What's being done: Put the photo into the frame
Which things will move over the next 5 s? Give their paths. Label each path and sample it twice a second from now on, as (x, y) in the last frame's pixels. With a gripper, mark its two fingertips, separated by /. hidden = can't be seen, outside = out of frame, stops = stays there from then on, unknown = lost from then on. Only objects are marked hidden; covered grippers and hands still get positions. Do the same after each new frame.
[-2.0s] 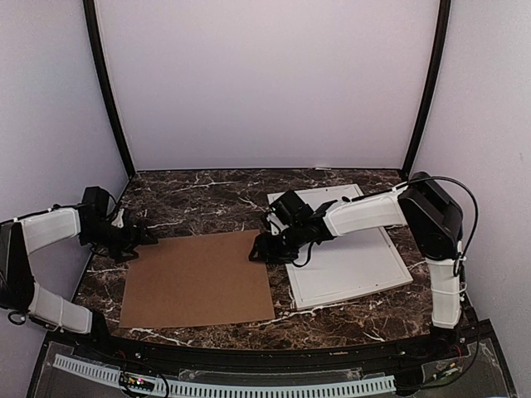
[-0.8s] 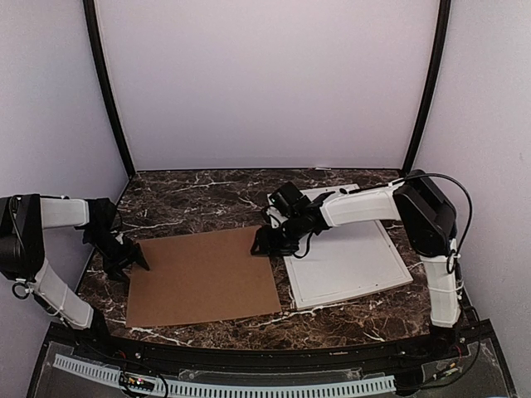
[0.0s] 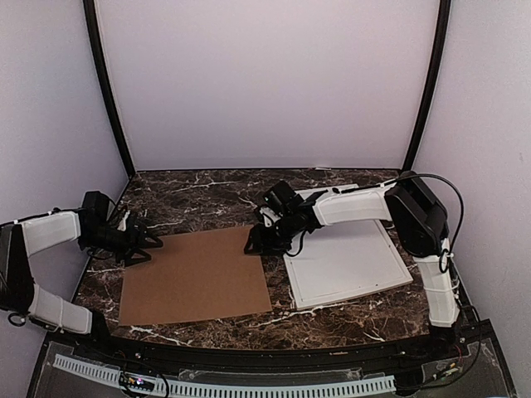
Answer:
brown backing board: (194, 273) (194, 273) (193, 273) (201, 273) (211, 274) (213, 274) (213, 274) (210, 270) (205, 267) (206, 276) (204, 281)
robot's left gripper: (151, 257)/(162, 244) (130, 258)/(149, 243) (122, 269)/(145, 253) (128, 262)/(144, 249) (143, 263)/(156, 249) (138, 242)/(154, 229) (164, 219)/(181, 209) (190, 225)/(209, 218) (190, 227)/(209, 222) (179, 241)/(196, 235) (172, 247)/(192, 239)
robot's right gripper: (246, 252)/(261, 254) (246, 252)/(262, 254) (245, 252)/(261, 255) (249, 251)/(261, 257) (242, 219)/(251, 226) (251, 273)/(265, 272) (256, 331)/(268, 323) (262, 334)/(274, 325) (258, 305)/(272, 300) (246, 262)/(260, 259) (260, 289)/(273, 283)

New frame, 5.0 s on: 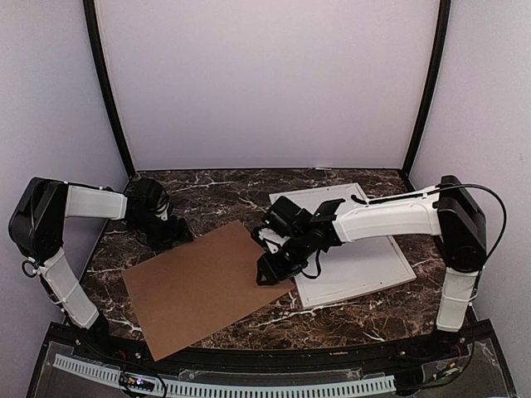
brown backing board: (204, 281) (204, 281) (211, 280) (218, 280) (224, 281) (225, 281) (225, 282) (224, 284) (214, 285) (208, 286) (208, 286)
robot's left gripper: (172, 247)/(192, 239) (171, 244)/(193, 237) (165, 247)/(185, 241) (162, 255)/(180, 247) (168, 282)/(181, 273) (165, 271)/(184, 261) (173, 269)/(191, 261) (174, 269)/(190, 260) (189, 260)/(198, 249) (162, 255)/(179, 244) (162, 261)/(179, 253)
robot's right gripper: (259, 284)/(273, 278) (267, 313)/(281, 307) (258, 290)/(272, 286) (246, 251)/(259, 249) (249, 247)/(263, 244) (276, 263)/(294, 262) (266, 269)/(283, 270) (266, 268)/(282, 271) (252, 269)/(267, 272) (254, 275)/(271, 280) (248, 282)/(264, 290)

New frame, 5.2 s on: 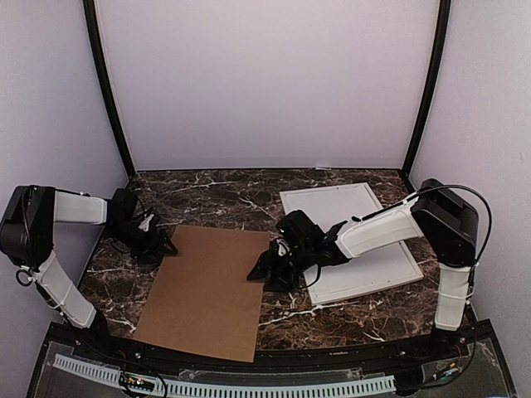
brown backing board: (207, 285) (209, 284) (207, 283) (203, 283) (203, 283) (203, 283) (203, 283) (209, 284) (226, 291) (234, 292) (237, 292)
robot's left gripper: (163, 261)/(178, 253) (166, 258)/(177, 250) (171, 257)/(182, 248) (158, 267)/(175, 258) (167, 268)/(180, 258) (150, 253)/(172, 244) (143, 260)/(168, 250) (157, 267)/(178, 254) (175, 283)/(193, 269) (172, 294)/(193, 282) (180, 296)/(199, 286)
robot's right gripper: (248, 280)/(264, 290) (251, 278)/(265, 289) (252, 269)/(266, 278) (245, 271)/(259, 280) (240, 258)/(249, 268) (249, 249)/(268, 254) (277, 253)/(313, 241) (268, 266)/(303, 258) (261, 282)/(294, 281) (265, 296)/(298, 300) (266, 294)/(296, 302)

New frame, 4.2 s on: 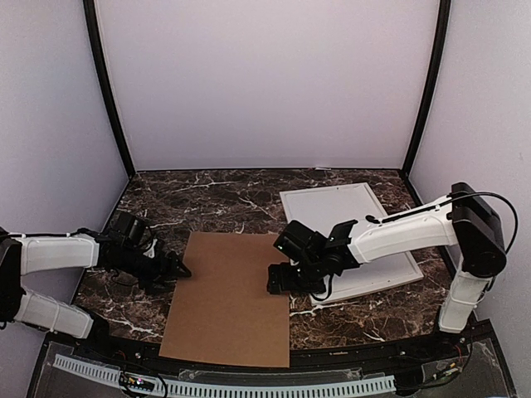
brown backing board: (231, 293) (235, 292) (239, 292) (241, 291) (240, 287) (236, 271) (225, 249) (219, 245) (217, 244) (217, 247) (214, 233)
white picture frame: (345, 236) (347, 236) (348, 236) (349, 235) (351, 235) (354, 235) stops
robot's left gripper: (171, 288)/(190, 274) (175, 296)/(198, 285) (182, 295)/(199, 284) (183, 294)/(198, 283) (181, 290)/(196, 280) (186, 250)/(197, 239) (193, 205)/(195, 196) (208, 225)/(215, 216) (199, 216)/(210, 211) (201, 217)/(202, 217) (182, 206)/(183, 206)
robot's right gripper: (268, 289)/(301, 289) (262, 296)/(294, 302) (270, 291)/(297, 301) (272, 290)/(299, 300) (272, 291)/(299, 299) (269, 292)/(298, 299) (241, 282)/(263, 291) (234, 280)/(254, 287) (236, 279)/(256, 285) (245, 278)/(269, 281) (314, 219)/(343, 226)

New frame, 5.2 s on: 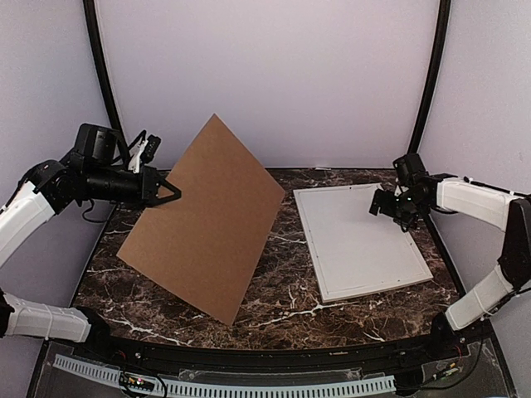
brown backing board: (211, 217) (213, 215) (215, 212) (219, 210) (225, 211) (242, 212) (273, 221) (284, 223) (286, 225) stops
white picture frame: (357, 235) (349, 237) (341, 238) (329, 239) (302, 240) (285, 241) stops
robot's left gripper: (179, 194)/(180, 194) (187, 188)/(188, 188) (187, 190)/(187, 189) (184, 189)/(184, 189) (182, 192)/(183, 192) (202, 193)/(203, 192) (237, 205)/(237, 204) (247, 207)/(247, 206) (250, 213)/(251, 212) (253, 214)/(254, 213) (254, 215)/(254, 215)
robot's right gripper: (369, 210)/(397, 222) (395, 222)/(419, 235) (389, 222)/(406, 232) (370, 235)/(381, 240) (344, 244)/(353, 246) (330, 228)/(347, 234) (354, 211)/(371, 219) (355, 212)/(372, 220) stops

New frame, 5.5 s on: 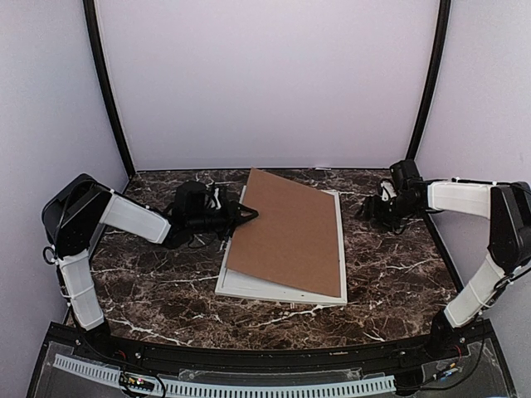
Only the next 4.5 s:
brown backing board: (289, 231) (289, 235) (288, 238) stops
robot's left gripper: (253, 221)/(257, 214) (250, 233)/(260, 222) (248, 241)/(260, 230) (248, 243)/(261, 232) (246, 243)/(261, 234) (239, 240)/(256, 233) (233, 227)/(251, 222) (223, 218)/(242, 216) (224, 231)/(240, 231) (230, 239)/(241, 238)
robot's right gripper: (356, 217)/(373, 225) (354, 220)/(370, 228) (312, 225)/(328, 231) (299, 234)/(315, 240) (300, 234)/(315, 240) (300, 235)/(315, 240) (302, 235)/(317, 240) (309, 233)/(326, 238) (332, 229)/(350, 232) (335, 241)/(345, 243)

